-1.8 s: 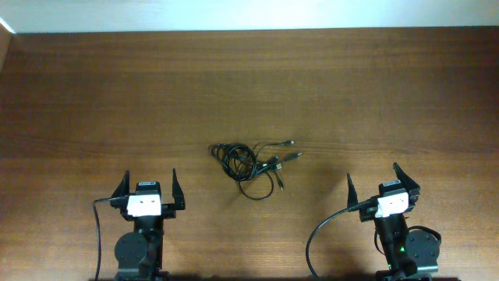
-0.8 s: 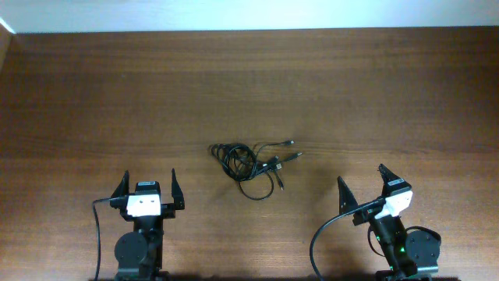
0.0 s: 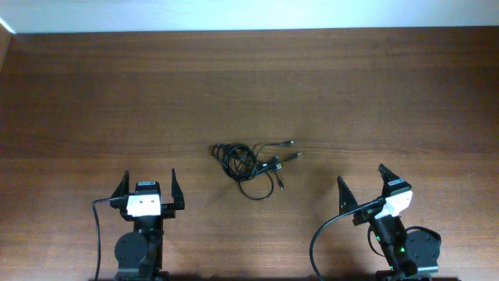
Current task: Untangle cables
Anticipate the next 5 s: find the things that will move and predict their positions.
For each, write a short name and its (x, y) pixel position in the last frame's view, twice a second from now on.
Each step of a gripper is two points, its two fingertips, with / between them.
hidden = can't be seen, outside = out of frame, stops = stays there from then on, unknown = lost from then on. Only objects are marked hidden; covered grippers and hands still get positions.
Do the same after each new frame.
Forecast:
robot's left gripper: (128, 173)/(171, 170) (128, 173)/(171, 170) (128, 173)/(171, 170) (129, 170)/(172, 168) (144, 158)/(191, 172) (149, 154)/(192, 170) (168, 147)/(206, 157) (189, 151)/(219, 152) (197, 160)/(229, 155) (171, 158)/(203, 145) (165, 160)/(197, 145)
robot's right gripper: (340, 177)/(378, 166) (340, 177)/(378, 166) (340, 177)/(378, 166) (340, 177)/(378, 166) (323, 196)/(356, 166) (346, 192)/(387, 171) (327, 167)/(359, 163) (307, 156)/(332, 166) (274, 154)/(293, 158) (252, 154)/(273, 158) (245, 160)/(258, 163)

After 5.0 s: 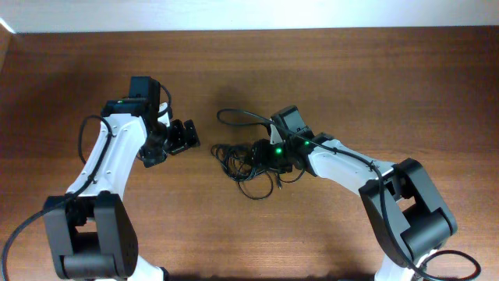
black cable bundle: (246, 165) (244, 165) (244, 152) (247, 142) (250, 143) (249, 142) (244, 136) (242, 144) (290, 150) (273, 148) (257, 146)
robot's left gripper: (165, 160)/(197, 145) (165, 160)/(197, 145) (173, 160)/(205, 144) (205, 155)/(235, 147) (196, 154)/(222, 147) (207, 142)/(225, 133) (216, 141)/(228, 137) (215, 140)/(220, 139) (205, 142)/(205, 142) (206, 141)/(225, 134) (205, 136)/(216, 126)
robot's right gripper: (245, 160)/(258, 163) (246, 164)/(251, 166) (242, 155)/(243, 155) (232, 127)/(232, 127) (232, 132)/(232, 132) (239, 125)/(239, 125) (235, 122)/(235, 122) (251, 139)/(251, 140) (281, 141)/(281, 141) (257, 129)/(257, 129) (248, 139)/(248, 139)

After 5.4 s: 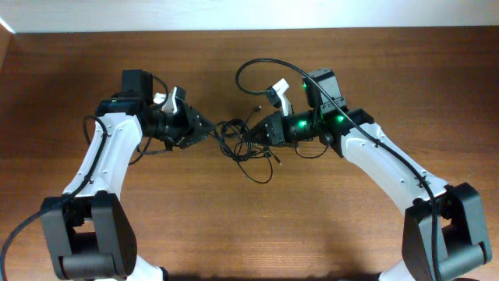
black cable bundle: (243, 144) (243, 142) (244, 141) (244, 141) (245, 140) (244, 139) (237, 139) (221, 139) (213, 138) (214, 135) (204, 132)
robot's left gripper: (207, 135)/(214, 127) (206, 133)/(213, 126) (203, 134)/(211, 125) (208, 133)/(214, 124) (209, 132)/(214, 125) (209, 130)/(213, 125) (205, 126)/(205, 126) (189, 104)/(189, 104) (174, 91)/(174, 91) (171, 82)/(171, 82) (188, 79)/(188, 79)
robot's right gripper: (245, 137)/(245, 137) (244, 135)/(244, 135) (249, 129)/(249, 129) (247, 130)/(247, 130) (247, 129)/(247, 129) (245, 128)/(246, 128) (262, 134)/(262, 134) (290, 140)/(291, 141) (283, 133)/(299, 141) (237, 135)/(242, 130) (212, 144)/(221, 137)

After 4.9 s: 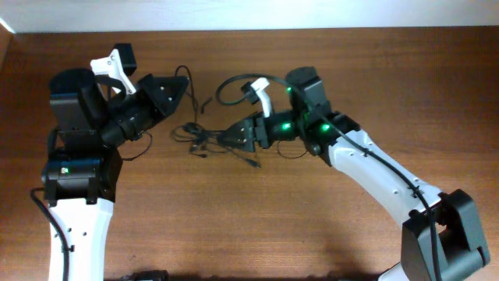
black cable bundle: (203, 133) (209, 130) (215, 133) (221, 136) (233, 134) (245, 132) (245, 132) (201, 145) (206, 141) (228, 132) (230, 141)
robot's left gripper: (183, 80)/(183, 80) (192, 80)/(192, 80) (194, 86)/(194, 86) (196, 85)/(196, 85) (199, 86)/(199, 86) (190, 95)/(190, 95) (167, 106)/(167, 106) (154, 105)/(154, 105) (177, 69)/(177, 69) (210, 67)/(210, 67) (220, 68)/(220, 68)
robot's right gripper: (218, 139)/(227, 133) (216, 130)/(233, 124) (215, 110)/(230, 114) (226, 115)/(239, 124) (227, 122)/(230, 124) (272, 139)/(272, 139) (306, 136)/(306, 136) (279, 112)/(295, 125) (244, 122)/(256, 129) (227, 108)/(239, 114) (232, 112)/(241, 120)

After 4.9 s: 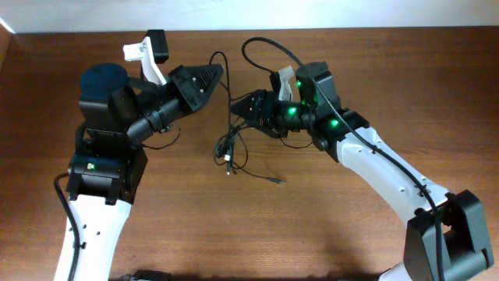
black cable bundle: (232, 141) (224, 142) (227, 145) (239, 133) (247, 116) (298, 117) (304, 123) (275, 128) (260, 128) (256, 129) (254, 130)
robot's left gripper: (218, 68)/(218, 68) (219, 68)/(219, 68) (217, 67)/(217, 67) (157, 99)/(157, 99) (125, 112)/(125, 112) (116, 119)/(121, 110) (140, 109)/(154, 93) (180, 107)/(192, 95) (233, 120)/(248, 112) (247, 113)/(261, 112) (249, 113)/(259, 113)
robot's right gripper: (232, 109)/(245, 120) (228, 124)/(235, 130) (231, 130)/(231, 130) (284, 128)/(284, 128) (324, 103)/(324, 103) (344, 62)/(344, 63) (333, 63)/(333, 63) (282, 73)/(282, 73) (263, 70)/(263, 70) (254, 78)/(254, 78) (253, 79)/(253, 79)

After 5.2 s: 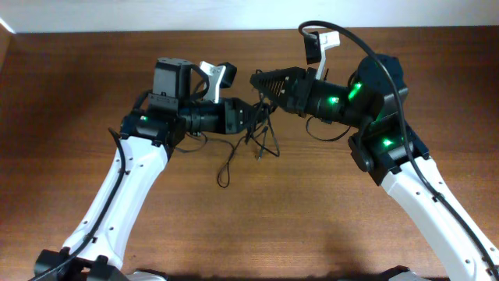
black cable bundle: (253, 130) (250, 130) (238, 126) (249, 111) (247, 110) (235, 117) (244, 97) (250, 103) (251, 114) (230, 110) (242, 103)
robot's left gripper: (251, 113)/(259, 113) (253, 112)/(253, 112) (189, 120)/(189, 120) (166, 120)/(166, 120) (136, 130)/(136, 130) (178, 98)/(178, 98) (219, 13)/(219, 13) (243, 7)/(243, 7) outside outside outside
robot's right gripper: (252, 79)/(253, 79) (252, 84)/(252, 84) (296, 78)/(296, 78) (369, 27)/(369, 27) (429, 25)/(429, 25) (380, 46)/(387, 56) (297, 80)/(313, 87) (268, 82)/(286, 88) (255, 102)/(270, 104) (253, 114)/(265, 109) (254, 107)/(270, 96)

